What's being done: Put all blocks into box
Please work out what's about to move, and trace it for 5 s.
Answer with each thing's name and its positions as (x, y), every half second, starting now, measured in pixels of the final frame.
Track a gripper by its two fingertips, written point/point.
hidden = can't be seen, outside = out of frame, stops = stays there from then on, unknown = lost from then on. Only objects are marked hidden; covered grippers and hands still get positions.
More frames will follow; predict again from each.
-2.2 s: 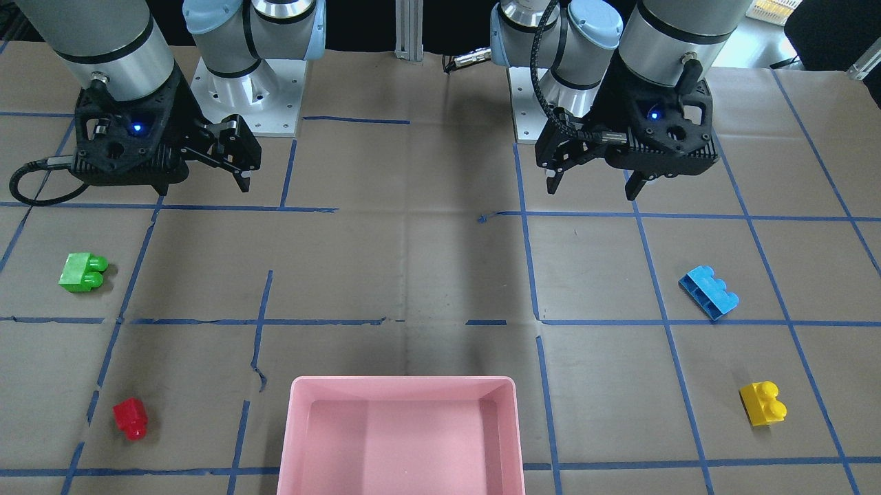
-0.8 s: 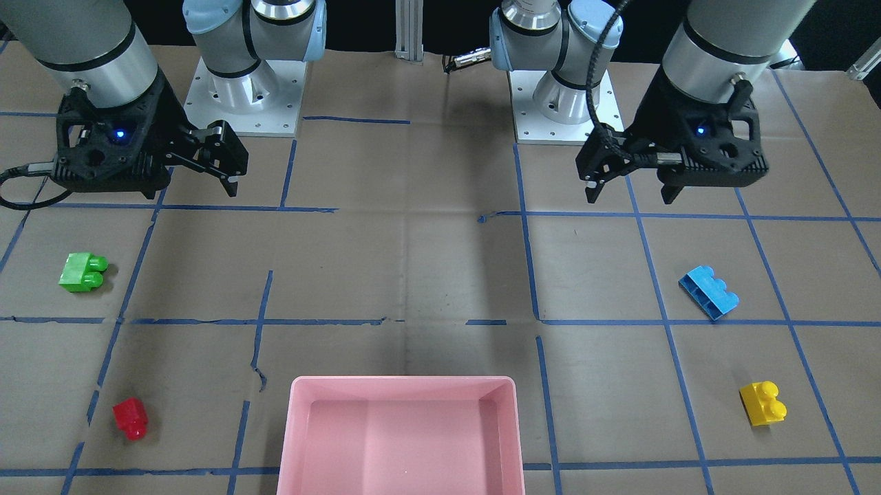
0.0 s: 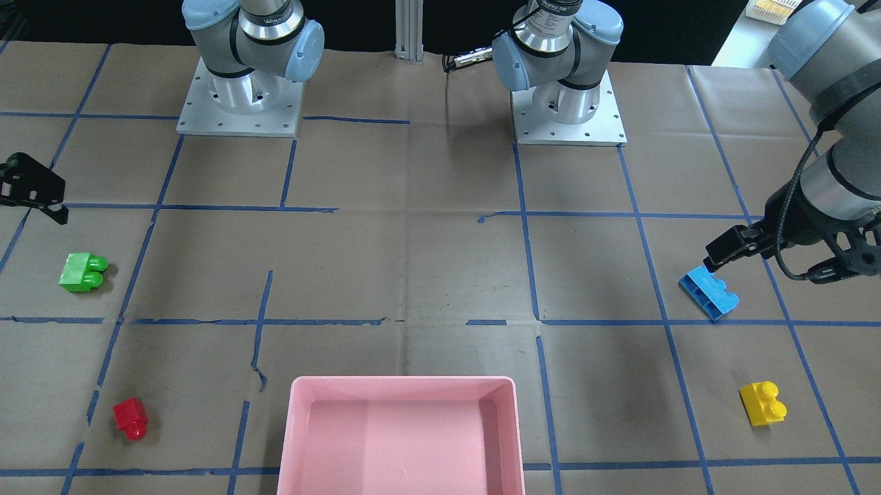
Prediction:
green block: (84, 272) (84, 272) (84, 272) (84, 272) (84, 272) (84, 272) (81, 274) (73, 279) (42, 280) (10, 281) (15, 296)
blue block: (709, 293) (709, 293) (709, 293) (709, 293) (709, 293) (705, 293) (700, 297) (692, 308) (607, 365) (521, 422) (447, 436)
robot's left gripper: (758, 255)/(707, 267) (737, 265)/(695, 279) (728, 273)/(690, 287) (732, 282)/(695, 297) (726, 288)/(690, 302) (713, 292)/(692, 300) (702, 297)/(695, 300) (693, 316)/(685, 318) (630, 372)/(620, 371) (507, 439)/(496, 436) (469, 451)/(449, 444)
robot's right gripper: (65, 220)/outside (5, 230)/outside (36, 250)/outside (72, 264)/(19, 263) (91, 266)/(42, 265) (101, 269)/(53, 269) (102, 274)/(64, 274) (89, 280)/(57, 281) (38, 299)/outside outside (25, 305)/outside

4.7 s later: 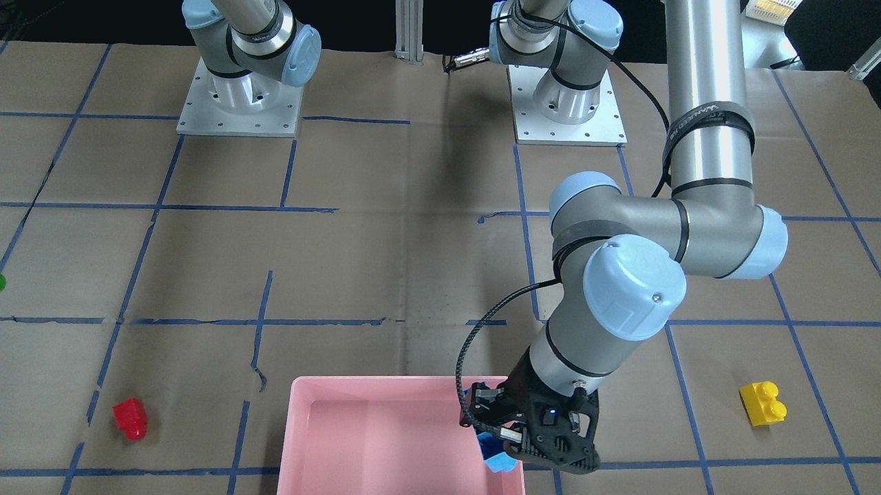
green block: (0, 282) (23, 302) (110, 338) (231, 381) (323, 424) (361, 467) (354, 481) (347, 494) stops
blue block: (493, 441) (425, 433) (401, 430) stops
yellow block: (763, 403) (763, 403) (763, 403) (763, 403) (763, 403) (763, 403) (763, 403) (763, 403) (690, 419) (618, 435) (539, 445)
robot's left gripper: (482, 448)/(470, 444) (477, 452)/(448, 442) (615, 450)/(549, 443) (770, 395)/(708, 398) (808, 378)/(754, 382) (800, 388)/(749, 388) (793, 397)/(742, 396) (780, 400)/(745, 399) (750, 404)/(730, 404) (637, 424)/(616, 426) (499, 445)/(477, 445)
robot's right gripper: (1, 300)/outside (40, 308)/outside (115, 322)/(64, 323) (251, 365)/(201, 364) (366, 425)/(321, 425) (383, 457)/(341, 458) (385, 449)/(319, 449) (322, 404)/(249, 402) (200, 404)/(123, 415) (142, 419)/(71, 448) (141, 441)/(79, 476)

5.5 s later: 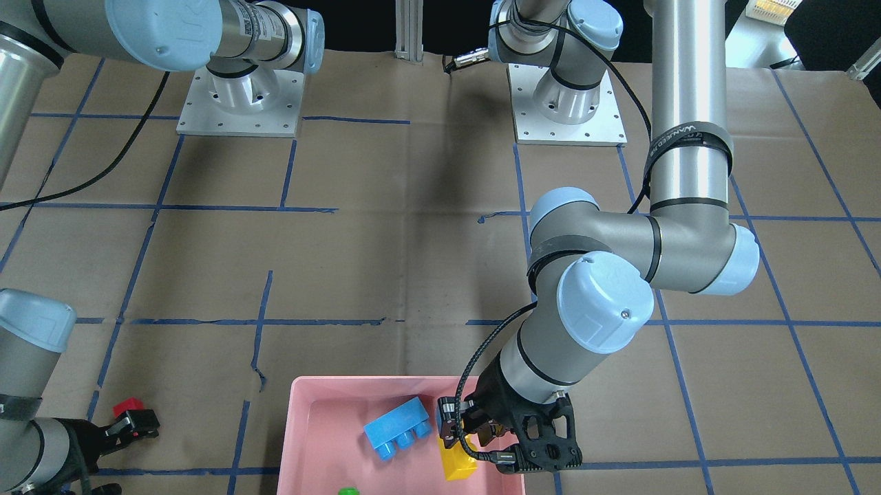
yellow block: (460, 455) (447, 459) (435, 462) (427, 465) stops
red block: (131, 418) (121, 421) (111, 423) (138, 422) (241, 414) (343, 406) hidden (321, 436) stops
robot's left gripper: (482, 431)/(444, 434) (541, 353)/(476, 351) (599, 246)/(531, 240) (630, 208)/(558, 202) (634, 192)/(564, 186) (634, 182)/(566, 177) stops
robot's right gripper: (156, 427)/(103, 459) (157, 424)/(119, 447) (140, 434)/(122, 444) (98, 450)/(74, 459) (181, 445)/(155, 450) (338, 434)/(316, 434) (378, 443)/(347, 442) (373, 431)/(308, 430) (286, 360)/(214, 363) (250, 247)/(177, 248) (247, 202)/(176, 198)

